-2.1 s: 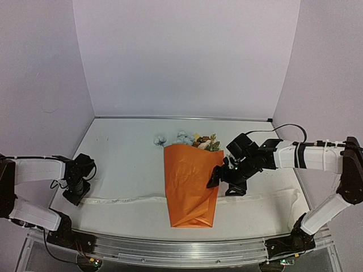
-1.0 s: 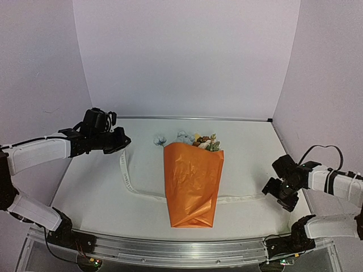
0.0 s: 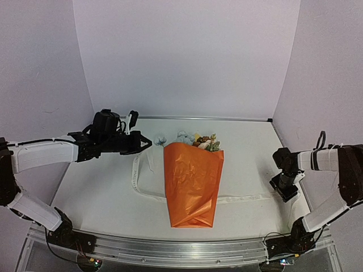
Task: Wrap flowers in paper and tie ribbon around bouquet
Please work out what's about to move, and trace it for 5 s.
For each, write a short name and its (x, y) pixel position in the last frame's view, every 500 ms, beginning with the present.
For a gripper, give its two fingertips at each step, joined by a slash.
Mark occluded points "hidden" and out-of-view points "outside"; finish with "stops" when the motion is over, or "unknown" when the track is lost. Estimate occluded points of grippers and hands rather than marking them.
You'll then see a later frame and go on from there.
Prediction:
white printed ribbon: (205, 199) (205, 198) (205, 197) (208, 195) (211, 192) (214, 190) (203, 188) (197, 197) (196, 195) (196, 190) (196, 185)
left gripper: (151, 145)/(152, 143) (144, 144)/(145, 142) (137, 144)/(138, 142) (168, 158)/(170, 155) (200, 171)/(202, 169) (232, 185)/(234, 183) (172, 158)/(173, 156) (122, 158)/(124, 156) (102, 160)/(104, 158) (100, 159)/(102, 158) (98, 159)/(99, 157)
right gripper: (273, 189)/(280, 196) (275, 177)/(280, 182) (277, 165)/(279, 167) (266, 158)/(269, 160) (256, 151)/(258, 153) (246, 144)/(248, 146) (251, 152)/(253, 153) (258, 157)/(259, 159) (262, 156)/(264, 158) (266, 156)/(268, 157) (271, 155)/(272, 157)

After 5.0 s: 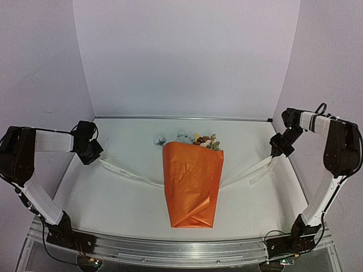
white printed ribbon: (196, 185) (196, 181) (204, 180) (216, 182) (217, 183) (220, 185) (218, 184) (217, 184) stops
left gripper: (98, 159)/(99, 157) (109, 148)/(111, 146) (166, 160)/(168, 159) (238, 187)/(239, 186) (230, 181)/(233, 179) (222, 173)/(227, 169) (175, 179)/(181, 176) (168, 187)/(172, 184) (171, 188)/(173, 186) (170, 191)/(172, 188) (169, 194)/(172, 192)
right gripper: (271, 155)/(272, 157) (268, 155)/(270, 157) (262, 155)/(264, 157) (253, 151)/(254, 153) (248, 146)/(249, 148) (243, 143)/(245, 144) (234, 131)/(236, 133) (226, 124)/(228, 126) (218, 118)/(219, 121) (215, 116)/(216, 118) (216, 121)/(218, 123)

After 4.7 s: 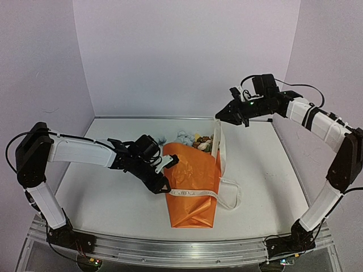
white printed ribbon: (214, 184) (215, 184) (215, 183) (216, 183) (215, 181) (210, 179) (209, 179) stops
left gripper: (168, 193)/(171, 190) (170, 195)/(172, 193) (172, 192)/(174, 190) (174, 189)/(175, 187) (176, 185)/(178, 182) (181, 175)/(183, 173) (183, 173)/(185, 170) stops
right gripper: (215, 116)/(216, 118) (217, 124)/(219, 126) (218, 125)/(220, 127) (218, 126)/(220, 128) (215, 127)/(216, 130) (194, 132)/(195, 135) (192, 143)/(196, 147) (196, 157)/(205, 163) (198, 160)/(207, 167) (198, 160)/(205, 165) (198, 157)/(201, 158)

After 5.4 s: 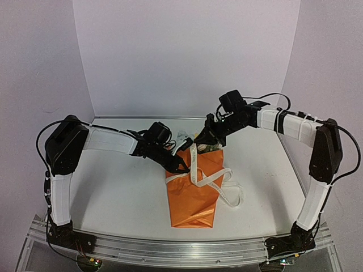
left gripper: (188, 172)/(189, 170) (185, 168)/(187, 166) (185, 167)/(187, 164) (184, 168)/(185, 166) (183, 170)/(184, 168) (181, 174)/(183, 172) (179, 179)/(181, 177) stops
right gripper: (193, 141)/(195, 143) (189, 158)/(191, 160) (191, 171)/(193, 173) (194, 175)/(196, 177) (196, 178)/(199, 180) (198, 179)/(203, 181) (198, 177)/(207, 180) (195, 170)/(207, 174) (192, 169)/(204, 172) (191, 167)/(200, 170) (190, 166)/(196, 168)

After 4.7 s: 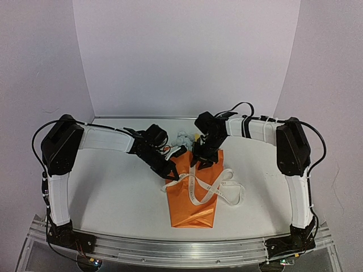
white printed ribbon: (207, 186) (207, 186) (206, 186) (205, 184) (205, 183) (204, 183) (204, 183) (202, 182) (201, 180) (200, 179) (195, 179)
left gripper: (177, 181)/(179, 178) (178, 181)/(180, 178) (179, 177)/(181, 174) (181, 168)/(185, 165) (183, 162)/(188, 159) (184, 158)/(188, 155) (185, 154)/(188, 151) (179, 152)/(181, 149) (172, 149)/(175, 147) (166, 147)/(168, 144) (139, 156)/(142, 154)
right gripper: (191, 167)/(199, 169) (190, 167)/(195, 169) (189, 161)/(191, 162) (184, 146)/(185, 148) (184, 140)/(186, 143) (190, 141)/(194, 147) (196, 142)/(202, 152) (211, 154)/(217, 162) (227, 168)/(231, 173) (242, 181)/(246, 184) (254, 180)/(257, 182)

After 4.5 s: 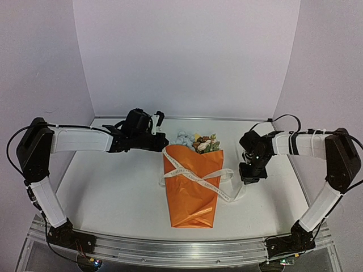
white printed ribbon: (200, 179) (195, 179) (191, 180) (185, 180) (182, 180) (184, 181) stops
left gripper: (166, 147)/(168, 144) (137, 157)/(140, 154) (109, 166)/(111, 164) (83, 174)/(85, 172) (71, 174)/(73, 172) (74, 170)/(80, 164) (94, 167)/(107, 158) (133, 169)/(145, 162) (141, 175)/(150, 169) (149, 180)/(155, 176) (155, 184)/(159, 181)
right gripper: (242, 181)/(246, 184) (254, 180)/(257, 182) (267, 178)/(269, 180) (279, 177)/(281, 178) (284, 177)/(285, 179) (277, 176)/(284, 181) (262, 172)/(277, 179) (242, 173)/(260, 176) (232, 180)/(247, 185) (222, 187)/(234, 194) (213, 193)/(224, 201)

